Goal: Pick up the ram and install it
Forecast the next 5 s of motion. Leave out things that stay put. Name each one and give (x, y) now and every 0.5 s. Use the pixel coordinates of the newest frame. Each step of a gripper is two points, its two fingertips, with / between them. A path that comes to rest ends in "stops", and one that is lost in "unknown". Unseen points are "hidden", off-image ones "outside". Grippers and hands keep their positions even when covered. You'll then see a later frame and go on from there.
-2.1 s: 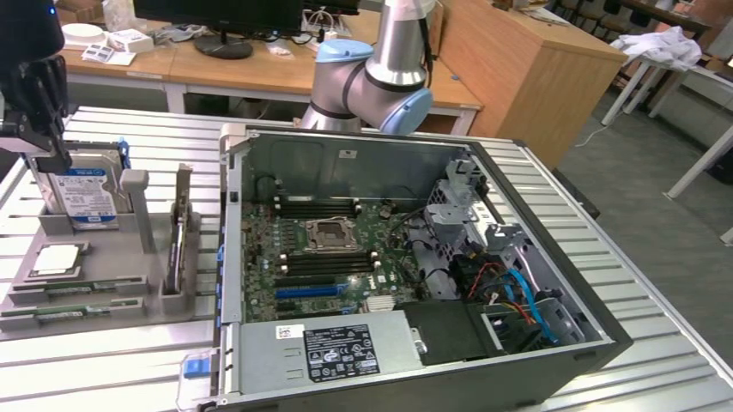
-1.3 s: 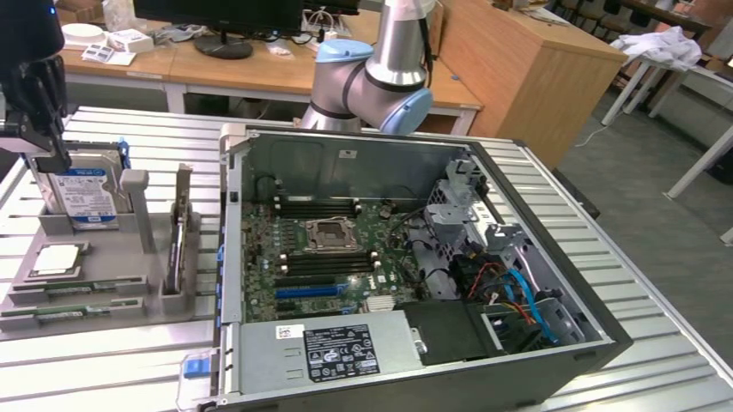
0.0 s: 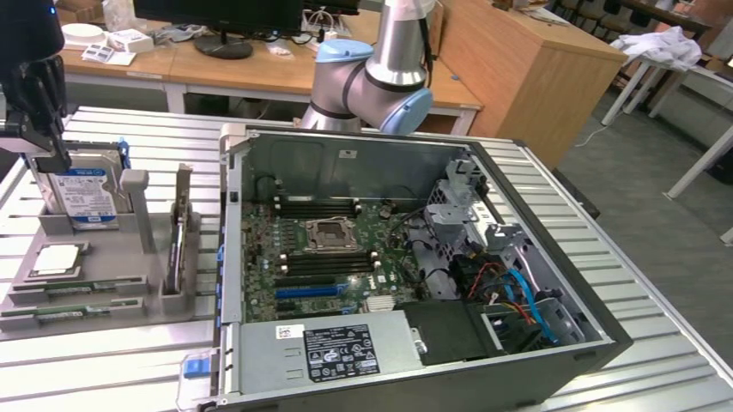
gripper: (59, 167)/(58, 168) (60, 165)/(58, 170) (60, 163)/(57, 172) (61, 161)/(56, 175) (61, 161)/(56, 175) (62, 161)/(56, 175) (63, 161)/(56, 175) (63, 162)/(56, 176) (65, 167)/(58, 181) (67, 174)/(60, 188) (69, 180)/(62, 194)

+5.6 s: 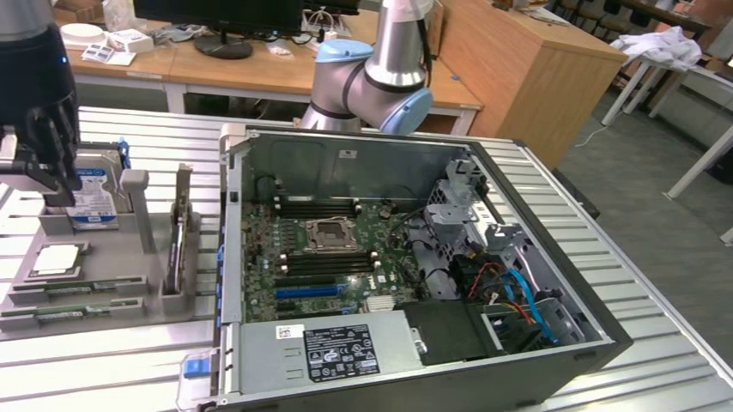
gripper: (71, 188)/(64, 203) (72, 195)/(65, 209) (72, 202)/(66, 216) (74, 208)/(67, 222) (75, 213)/(69, 227) (76, 218)/(70, 232) (76, 219)/(71, 233) (76, 220)/(70, 234) (74, 224)/(68, 238) stops

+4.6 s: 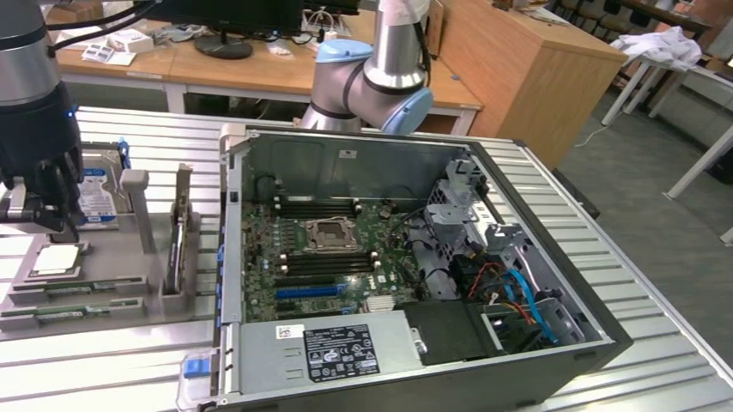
gripper: (74, 224)/(68, 239) (74, 226)/(68, 240) (77, 233)/(71, 248) (77, 234)/(71, 249) (77, 235)/(71, 249) (76, 238)/(70, 253) (74, 243)/(68, 258) (72, 247)/(66, 262) (72, 248)/(66, 263) (74, 253)/(68, 268) (76, 257)/(70, 272)

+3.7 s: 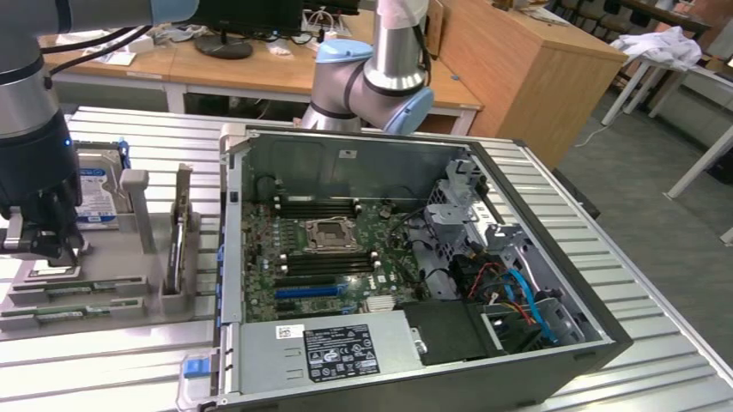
gripper: (72, 247)/(66, 262) (73, 250)/(67, 265) (75, 254)/(69, 270) (76, 258)/(70, 273) (77, 261)/(72, 277) (78, 262)/(72, 277) (77, 263)/(71, 278) (78, 265)/(72, 280) (79, 269)/(74, 285) stops

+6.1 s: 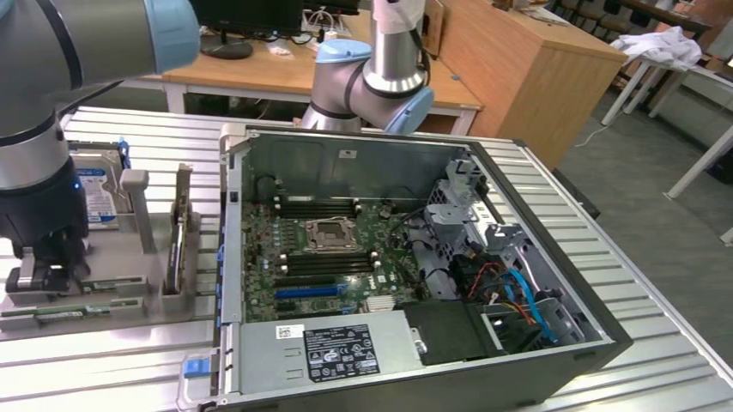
gripper: (79, 276)/(73, 292) (80, 280)/(74, 296) (81, 284)/(76, 299) (83, 287)/(77, 303) (84, 289)/(78, 305) (84, 290)/(79, 305) (84, 289)/(79, 305) (84, 290)/(79, 305) (86, 292)/(80, 308) stops

